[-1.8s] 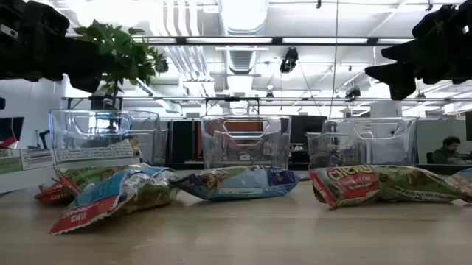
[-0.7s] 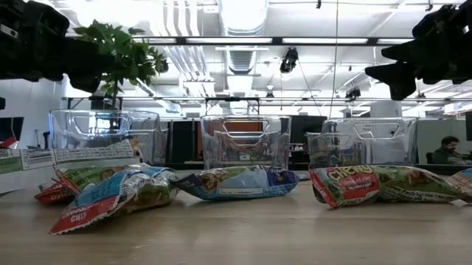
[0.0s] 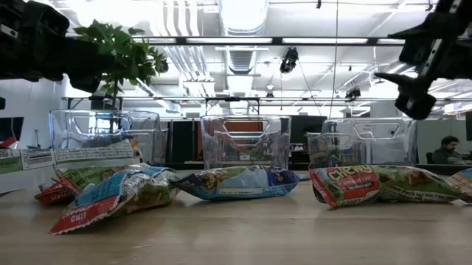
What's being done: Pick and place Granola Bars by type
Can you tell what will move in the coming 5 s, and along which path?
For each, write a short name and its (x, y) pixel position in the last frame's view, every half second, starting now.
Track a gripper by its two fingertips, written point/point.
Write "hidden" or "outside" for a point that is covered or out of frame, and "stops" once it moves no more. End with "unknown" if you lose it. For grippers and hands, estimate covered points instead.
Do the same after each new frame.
blue and purple granola bar: hidden hidden hidden hidden hidden (455, 121) (396, 103) (345, 148) (336, 160) stops
robot's right gripper: (386, 40)/(376, 75) outside/(386, 20) outside outside outside outside (369, 79)/(373, 81) (338, 112)/(352, 120) (371, 59)/(373, 79) outside outside

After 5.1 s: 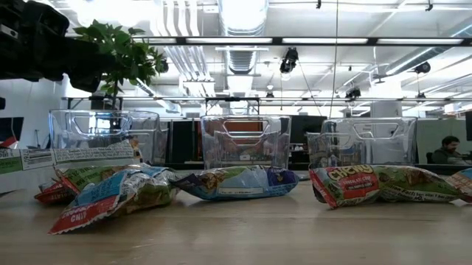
green and red granola bar: (65, 190) (65, 190) (65, 190) (65, 190) (65, 190) (65, 190) (65, 190) (65, 190) (65, 190) (81, 85) (101, 90)
green and orange granola bar: (59, 165) (59, 165) (59, 165) (59, 165) (59, 165) (59, 165) (59, 165) (59, 165) (59, 166) (41, 183) (37, 187)
blue and orange granola bar: hidden (457, 74) (267, 68) (252, 110) (237, 152) (234, 160) stops
robot's left gripper: (112, 66)/(99, 58) (112, 66)/(99, 58) (112, 66)/(99, 57) (110, 68)/(102, 48) (124, 65)/(121, 47) (104, 32)/(97, 13) (43, 75)/(1, 65) (70, 141)/(33, 146) (63, 192)/(29, 199) (9, 96)/(9, 96) (122, 69)/(123, 69)
robot's right gripper: outside outside (259, 68)/(262, 70) (227, 61)/(242, 77) (335, 41)/(349, 54) (399, 76)/(412, 86) (408, 87)/(415, 94) (432, 110)/(430, 112) (436, 111)/(431, 113) (406, 104)/(404, 104) (363, 79)/(372, 84)

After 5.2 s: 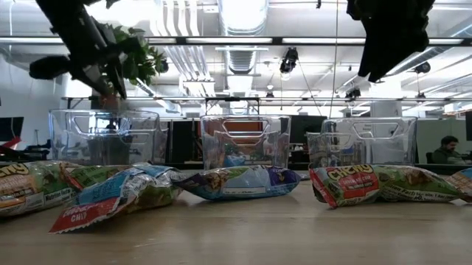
green and red granola bar: (109, 105) (113, 153) (114, 163) stops
robot's left gripper: (116, 96)/(123, 94) (138, 12)/outside outside outside outside outside outside outside outside outside outside
robot's right gripper: (361, 77)/(370, 82) (364, 81)/(370, 85) (364, 92)/(370, 96) (364, 92)/(371, 97) (367, 92)/(374, 98) (368, 95)/(375, 100) (367, 98)/(375, 102) stops

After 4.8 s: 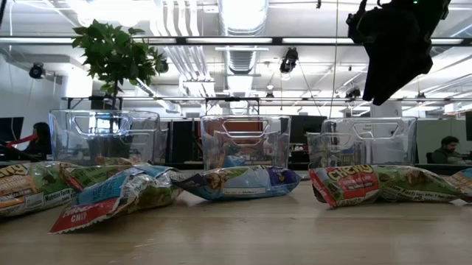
green and red granola bar: hidden (117, 60) (115, 106) (120, 153) (122, 162) stops
blue and orange granola bar: (463, 184) (463, 184) (463, 184) (463, 184) (463, 184) (459, 184) (427, 163) (344, 90) (273, 100) (233, 127) (237, 160)
green and red granola bar: (385, 185) (385, 185) (385, 185) (385, 185) (385, 185) (381, 185) (358, 185) (338, 187) stops
robot's left gripper: outside (102, 49)/(105, 47) (103, 121)/(106, 120) (125, 76)/(135, 68) (131, 33)/(138, 20) (117, 57)/(123, 44) (116, 64)/(123, 52) (117, 66)/(123, 54) (119, 63)/(126, 51) (117, 62)/(124, 50) (37, 98)/(17, 87)
robot's right gripper: (366, 101)/(375, 105) (361, 99)/(369, 103) (359, 99)/(368, 103) (358, 98)/(367, 102) (459, 98)/(427, 115) outside outside (303, 72)/(306, 77) (245, 96)/(254, 109) (241, 58)/(252, 74) (283, 40)/(285, 46)

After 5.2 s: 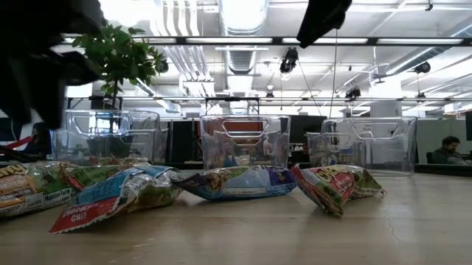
light blue granola bar: (140, 174) (140, 174) (140, 174) (139, 174) (133, 154) (157, 117) (227, 106) (251, 155) (247, 158) stops
robot's left gripper: (56, 125)/(35, 122) (109, 148)/(87, 155) (126, 159)/(105, 164) (126, 180)/(104, 186) (98, 179)/(91, 180) (188, 76)/(188, 76) (232, 88)/(232, 88) (236, 87)/(245, 76) outside outside outside
robot's right gripper: (300, 41)/(302, 48) (330, 32)/(330, 42) (339, 22)/(340, 36) (340, 25)/(342, 38) (343, 28)/(345, 40) (335, 31)/(339, 41) (320, 17)/(336, 29) (320, 18)/(335, 29) (347, 28)/(345, 39) (373, 65)/(365, 76) (369, 67)/(361, 78)

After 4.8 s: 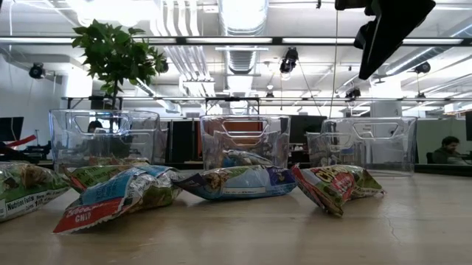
blue and purple granola bar: hidden hidden hidden hidden hidden (58, 59) (180, 42) (239, 43) (253, 42) stops
robot's left gripper: outside outside outside outside outside (29, 67)/(26, 63) (177, 60)/(178, 57) (220, 66)/(222, 64) (230, 65)/(232, 63) (234, 61)/(236, 59) (233, 61)/(236, 59)
robot's right gripper: (372, 68)/(363, 80) (370, 69)/(362, 80) (370, 69)/(362, 80) (362, 69)/(358, 79) (357, 67)/(356, 79) (294, 13)/(301, 41) (266, 9)/(275, 39) (248, 7)/(262, 46) (252, 16)/(268, 54) (255, 25)/(266, 51) (260, 33)/(267, 49)

